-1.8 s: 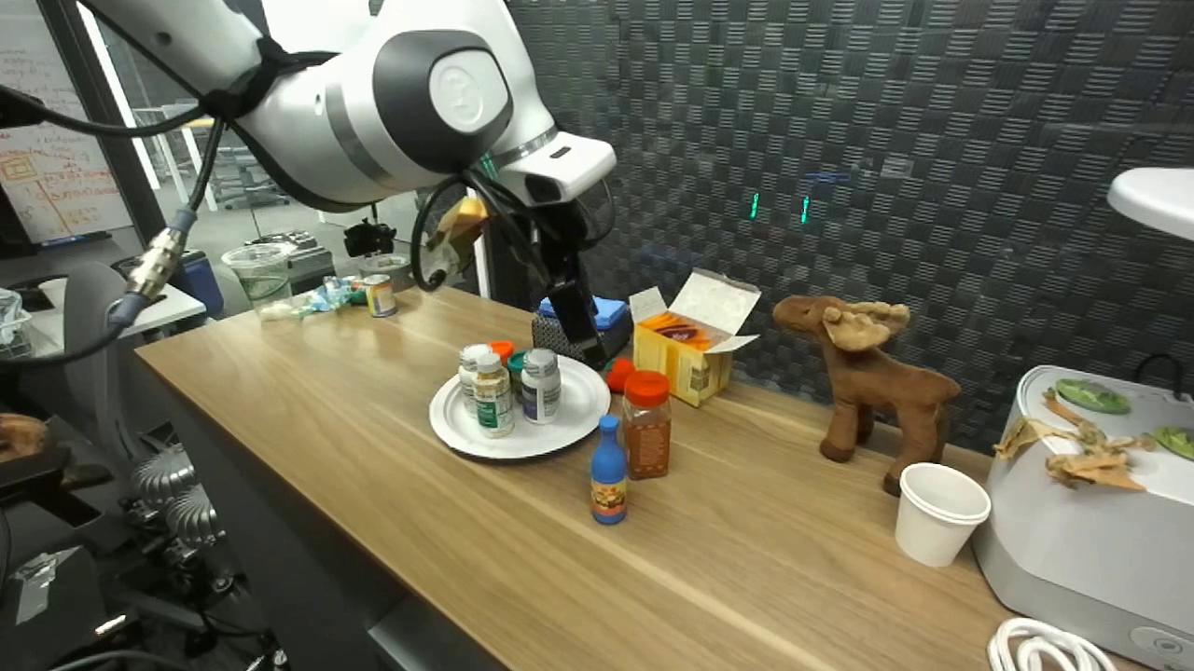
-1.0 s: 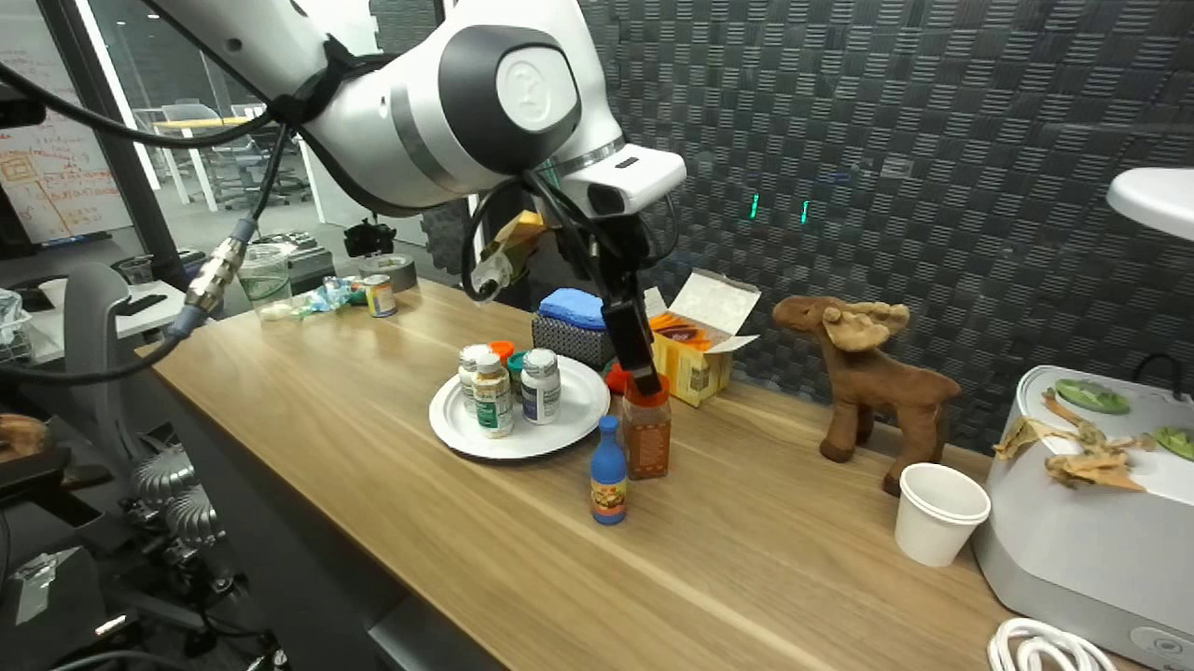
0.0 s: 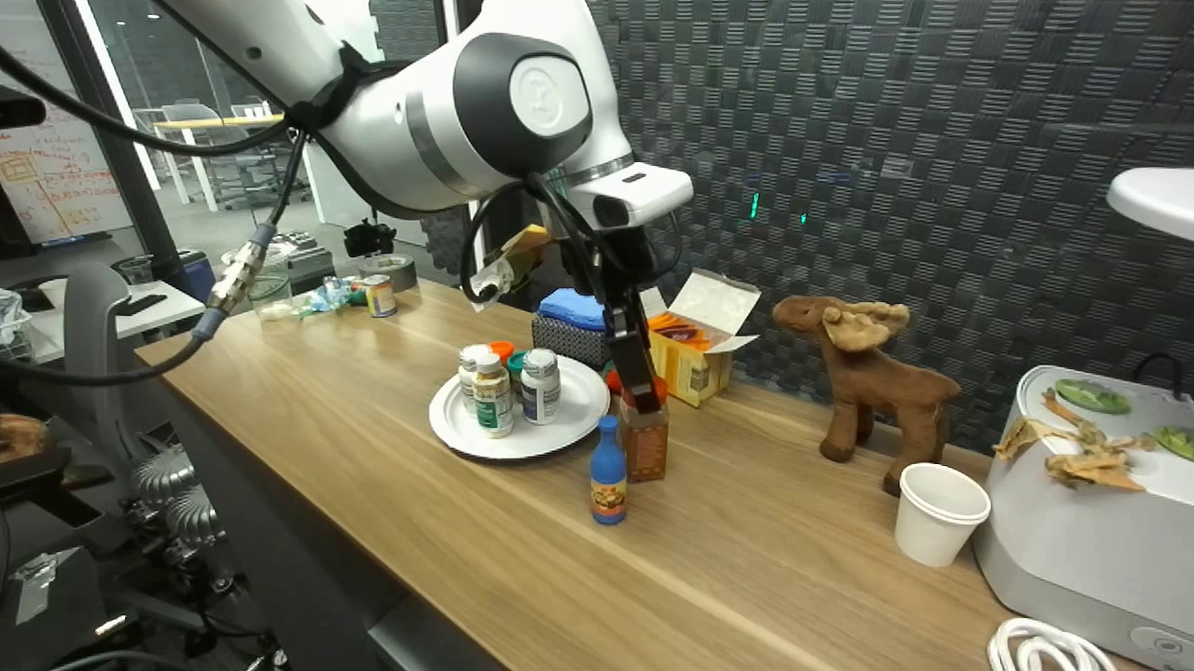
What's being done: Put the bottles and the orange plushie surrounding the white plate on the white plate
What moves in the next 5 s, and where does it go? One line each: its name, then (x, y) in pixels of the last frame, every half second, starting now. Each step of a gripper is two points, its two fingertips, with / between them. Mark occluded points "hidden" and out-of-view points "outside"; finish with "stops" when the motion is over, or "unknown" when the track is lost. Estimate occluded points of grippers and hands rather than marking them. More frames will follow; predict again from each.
spice jar with red lid: (644, 429) (637, 403) (625, 378) (600, 380) (574, 382) (565, 381) (559, 383) stops
gripper: (651, 410)/(648, 387) (643, 381)/(642, 360) (626, 358)/(627, 339) (595, 357)/(599, 339) (572, 360)/(577, 343) (560, 359)/(565, 342) (554, 360)/(560, 343) (545, 367)/(550, 349) (542, 368)/(550, 343) (549, 338)/(559, 307) (570, 320)/(563, 293)

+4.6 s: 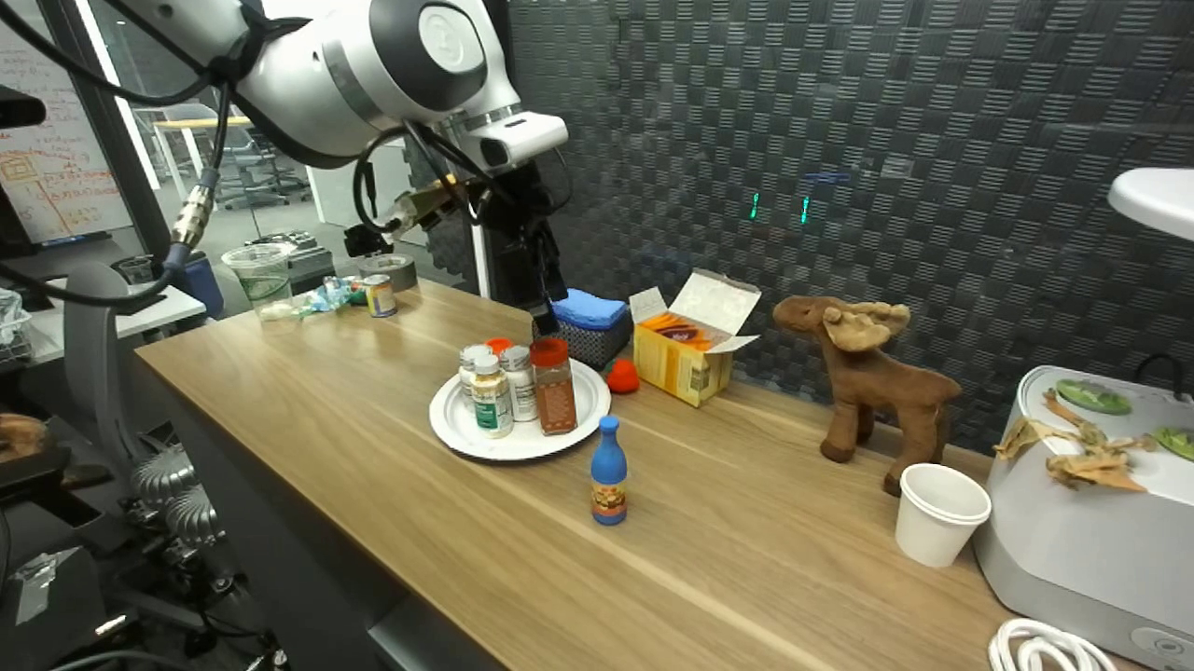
gripper: (552, 332)/(560, 301) (577, 320)/(565, 294) (609, 320)/(585, 292) (613, 343)/(593, 311) (631, 368)/(614, 331) (633, 387)/(619, 349) (633, 383)/(621, 346) (632, 391)/(621, 352) (634, 381)/(629, 359) (641, 380)/(636, 363) (635, 392)/(625, 354)

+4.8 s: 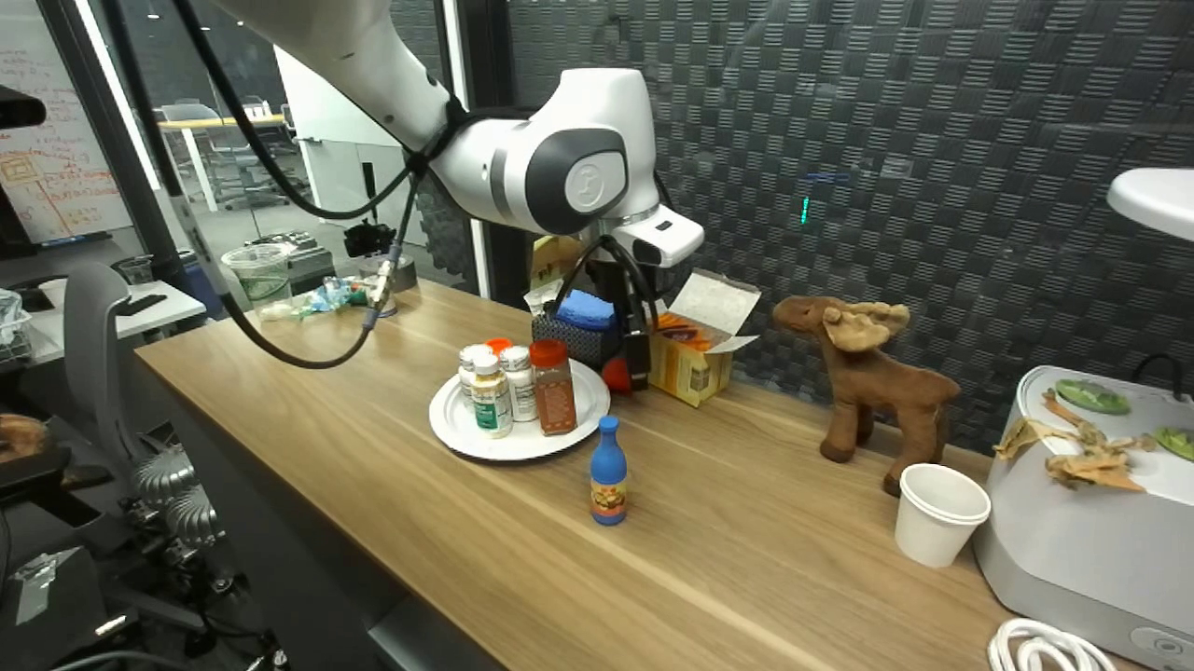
orange-red strawberry plushie: (619, 375) (621, 380) (625, 380) (641, 382) (685, 370) (728, 358) (644, 382) (579, 372) (536, 379) (508, 387) (480, 395)
gripper: (639, 390)/(631, 359) (626, 397)/(616, 359) (624, 400)/(617, 369) (635, 395)/(630, 374) (683, 364)/(676, 343) (729, 373)/(722, 348) (638, 398)/(636, 372) (582, 385)/(580, 361) (526, 400)/(523, 375) (479, 434)/(463, 408) (485, 411)/(465, 386)

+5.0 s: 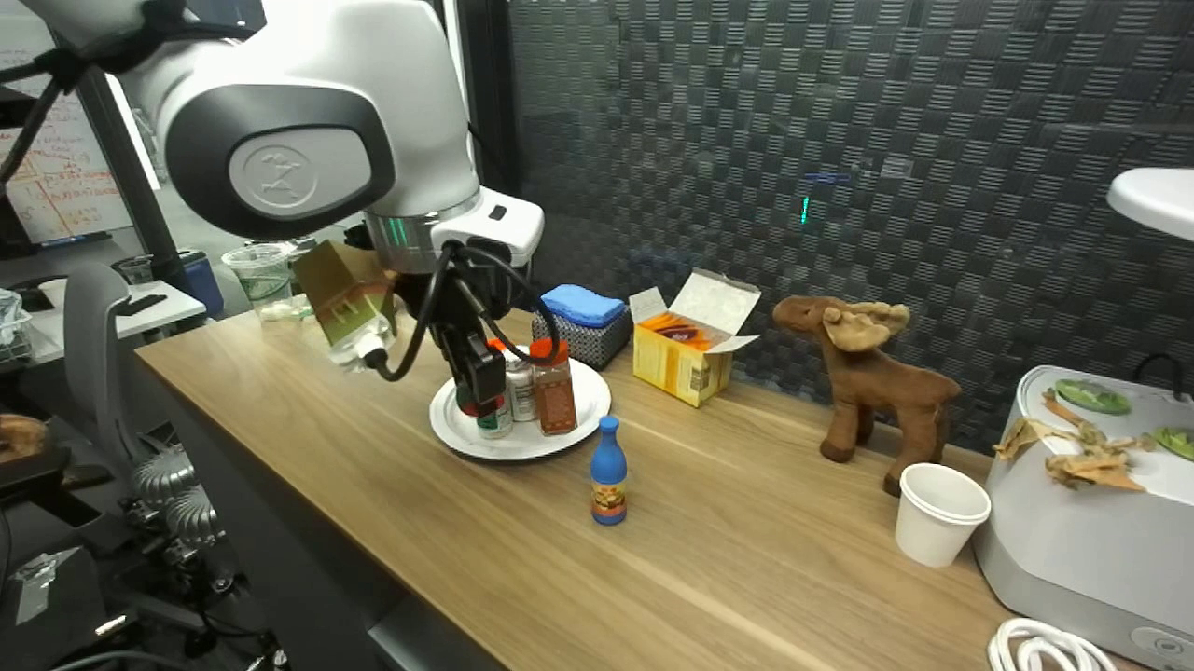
orange-red strawberry plushie: (480, 395) (499, 412) (503, 420) (504, 428) stops
gripper: (485, 411)/(465, 386) (506, 428)/(485, 400) (505, 435)/(484, 407) (508, 449)/(481, 412) (519, 446)/(481, 394) (557, 425)/(518, 372) (613, 377)/(566, 329) (670, 352)/(612, 318) (676, 405)/(639, 366) (601, 426)/(597, 376) (610, 439)/(614, 384)

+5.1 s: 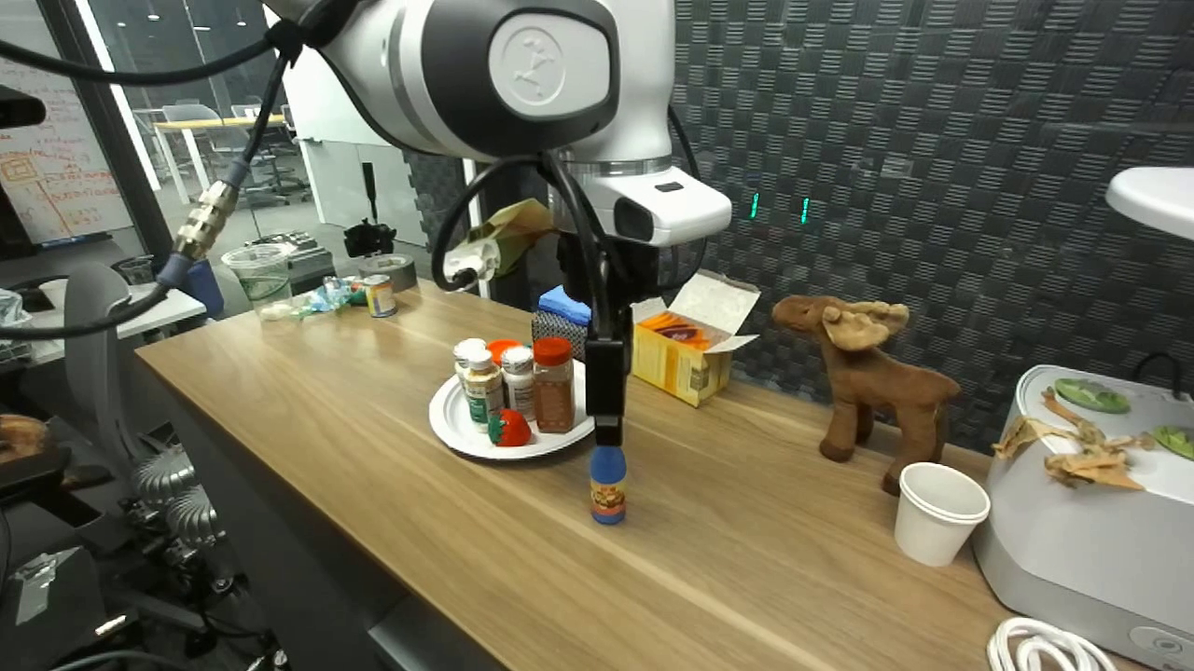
blue sauce bottle: (608, 475) (608, 475) (608, 475) (617, 448) (595, 418) (563, 398) (541, 397) (532, 400) stops
gripper: (611, 444)/(615, 388) (618, 449)/(622, 414) (624, 444)/(626, 433) (633, 419)/(635, 408) (613, 380)/(616, 371) (575, 365)/(578, 357) (551, 366)/(554, 358) (538, 369)/(541, 361) (532, 371)/(535, 363) (537, 360)/(540, 352) (565, 337)/(567, 333)

